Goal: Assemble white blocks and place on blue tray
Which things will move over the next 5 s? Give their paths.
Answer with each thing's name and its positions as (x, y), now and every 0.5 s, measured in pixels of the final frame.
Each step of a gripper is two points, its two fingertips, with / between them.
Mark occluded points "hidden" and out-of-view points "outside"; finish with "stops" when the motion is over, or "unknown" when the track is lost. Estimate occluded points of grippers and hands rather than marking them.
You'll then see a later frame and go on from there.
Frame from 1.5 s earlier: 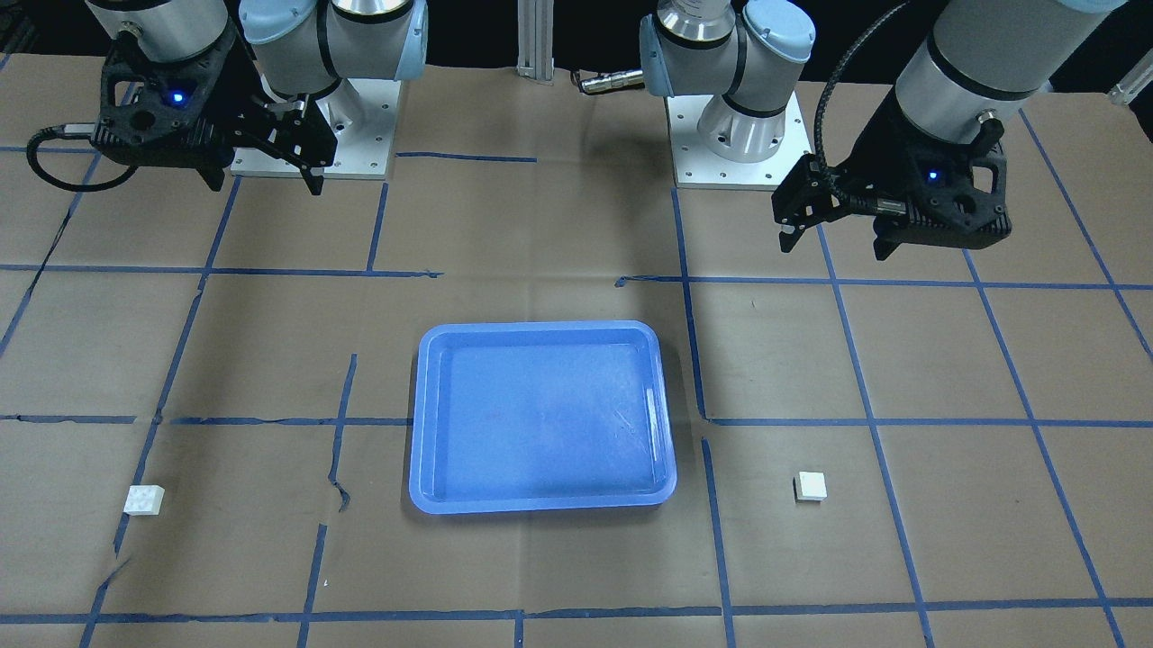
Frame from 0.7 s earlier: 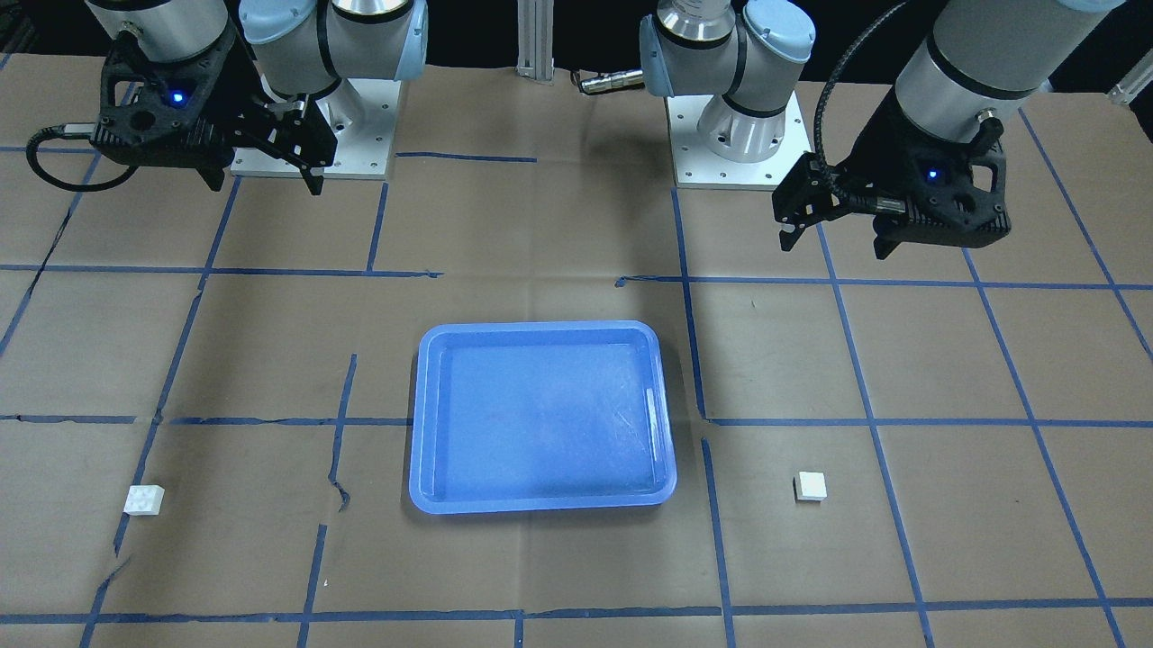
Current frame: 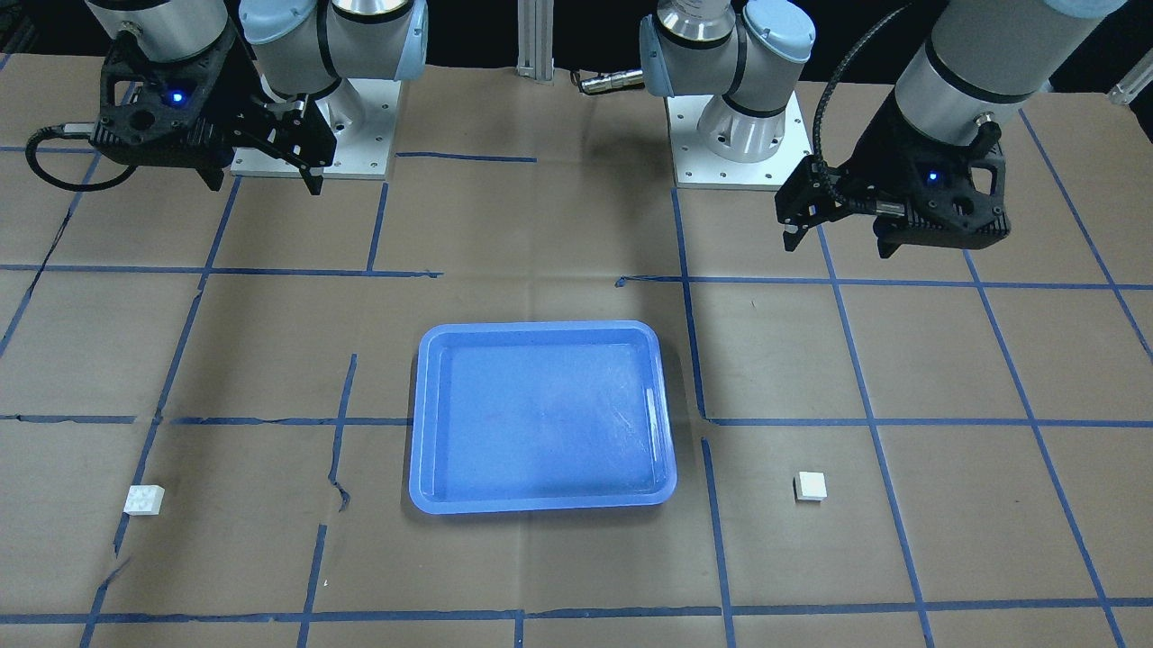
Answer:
small white block: (811, 486) (811, 486) (811, 486) (811, 486) (812, 487) (813, 488) hidden hidden hidden (625, 436) hidden
robot's left gripper: (876, 252)/(790, 245) (893, 261)/(808, 256) (922, 310)/(840, 298) (910, 408)/(834, 397) (877, 463)/(809, 453) (851, 488)/(788, 479) (835, 491)/(793, 485) (828, 492)/(803, 489) (765, 486)/(739, 477) (663, 456)/(645, 436) (595, 429)/(591, 405)
robot's right gripper: (314, 189)/(224, 185) (315, 189)/(224, 185) (307, 193)/(213, 196) (283, 187)/(190, 222) (192, 194)/(120, 257) (107, 243)/(61, 318) (84, 304)/(47, 384) (36, 375)/outside (66, 423)/(34, 503) (110, 445)/(95, 518) (140, 457)/(127, 527)

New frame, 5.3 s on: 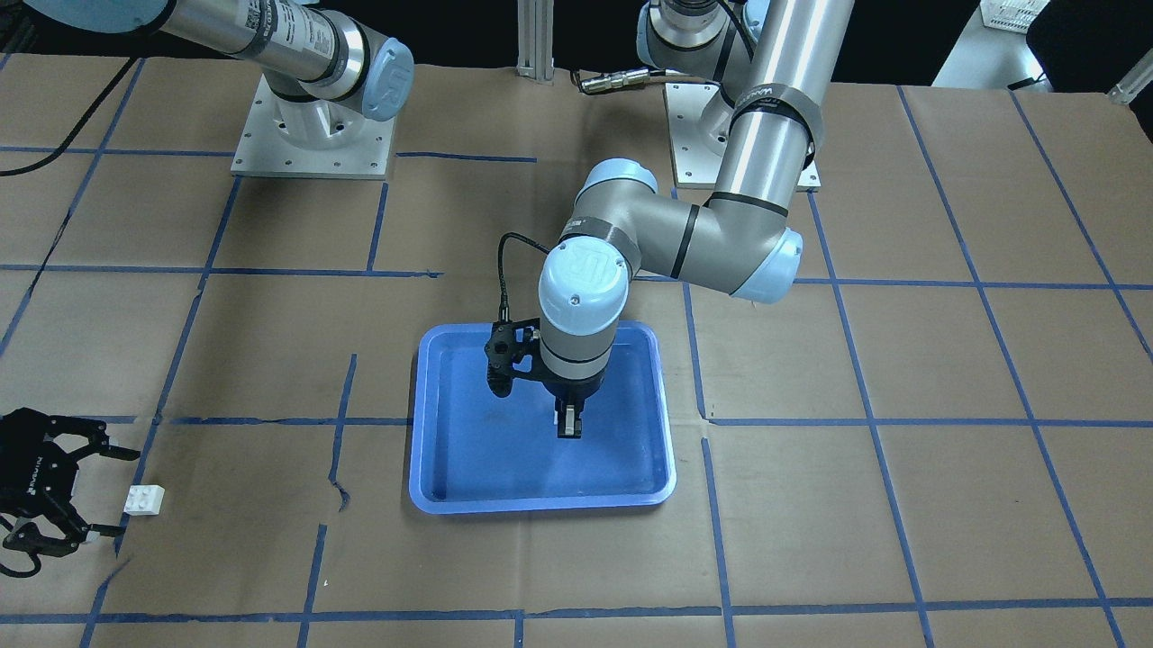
small white block: (144, 500) (144, 500) (143, 500) (139, 499) (135, 499) (155, 477) (229, 441) (326, 430) (421, 436) (484, 431) (502, 425)
robot's left gripper: (566, 424)/(567, 400) (553, 420)/(554, 397) (552, 428)/(556, 376) (567, 407)/(565, 344) (614, 338)/(583, 278) (676, 290)/(602, 259) (735, 244)/(651, 232) (797, 223)/(709, 221) (811, 241)/(723, 239) (814, 253)/(729, 251) (815, 258)/(732, 256)
robot's right gripper: (138, 460)/(123, 530) (138, 463)/(122, 531) (141, 472)/(130, 520) (139, 480)/(131, 515) (127, 485)/(121, 512) (133, 466)/(126, 495) (224, 425)/(222, 452) (312, 414)/(310, 441) (407, 423)/(404, 450) (495, 414)/(491, 438) (516, 409)/(512, 432)

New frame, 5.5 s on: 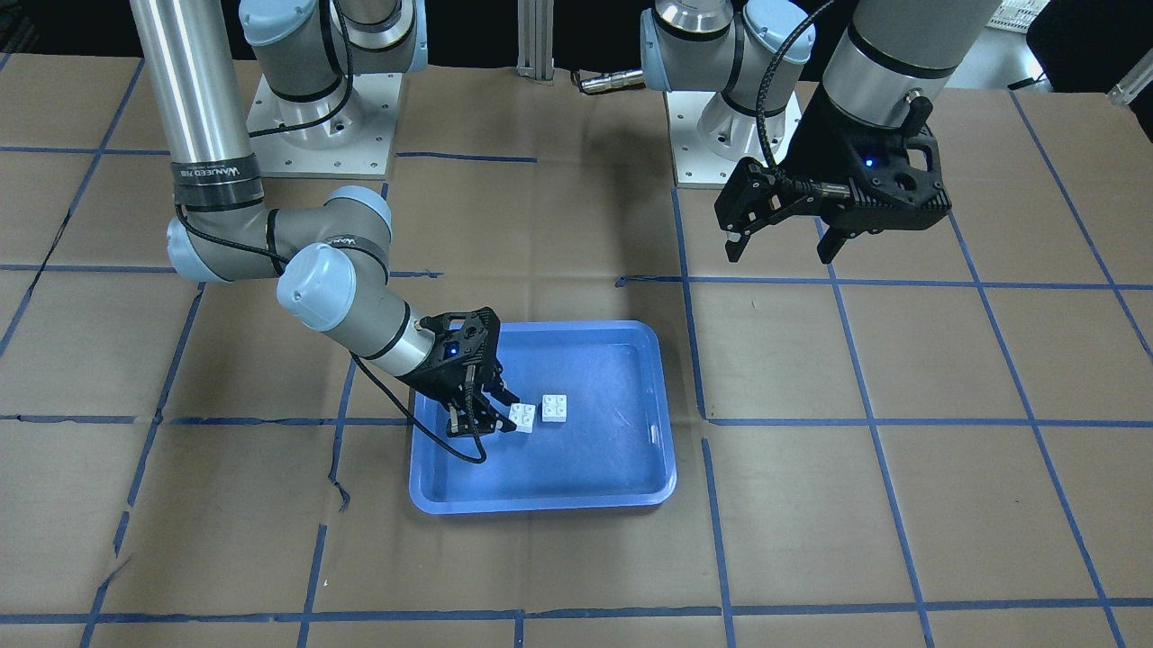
robot's right gripper: (516, 404)/(513, 426) (517, 400)/(515, 422) (525, 396)/(523, 417) (525, 395)/(524, 417) (525, 394)/(523, 415) (526, 393)/(524, 415) (525, 390)/(523, 417) (525, 388)/(522, 421) (511, 372)/(503, 432) (449, 342)/(428, 410) (338, 277)/(287, 348)

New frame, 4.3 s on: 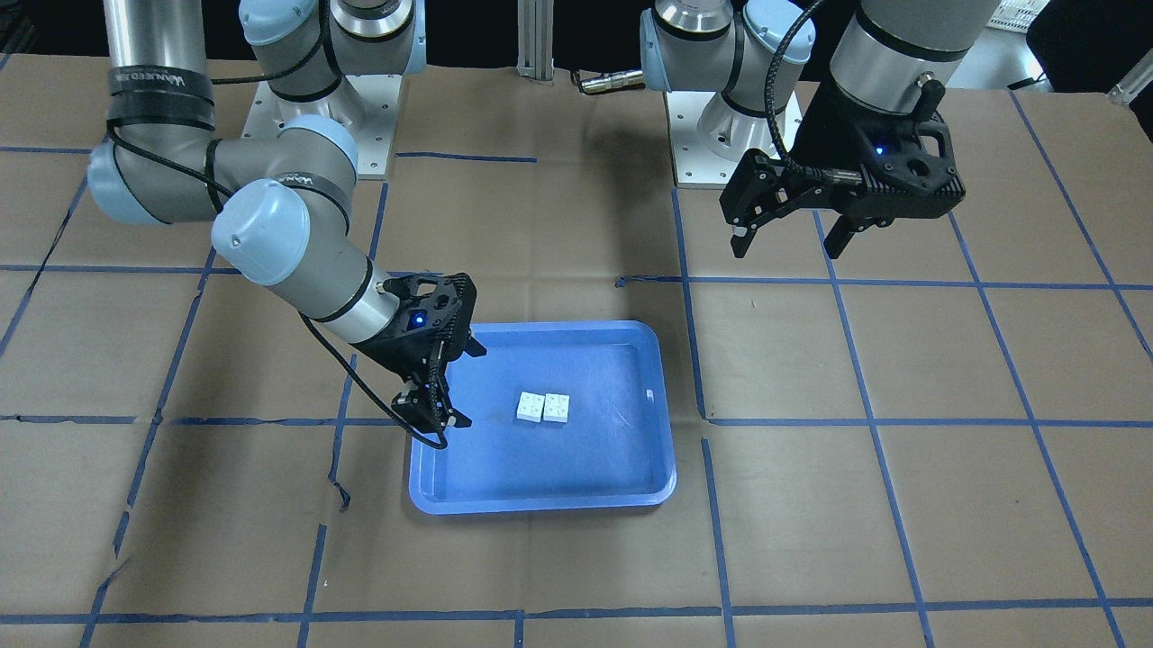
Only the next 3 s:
robot's right gripper: (478, 355)/(463, 421) (374, 299)/(336, 371) (282, 242)/(200, 295) (241, 188)/(139, 207) (281, 168)/(181, 164) (308, 179)/(211, 173) (301, 189)/(206, 183)

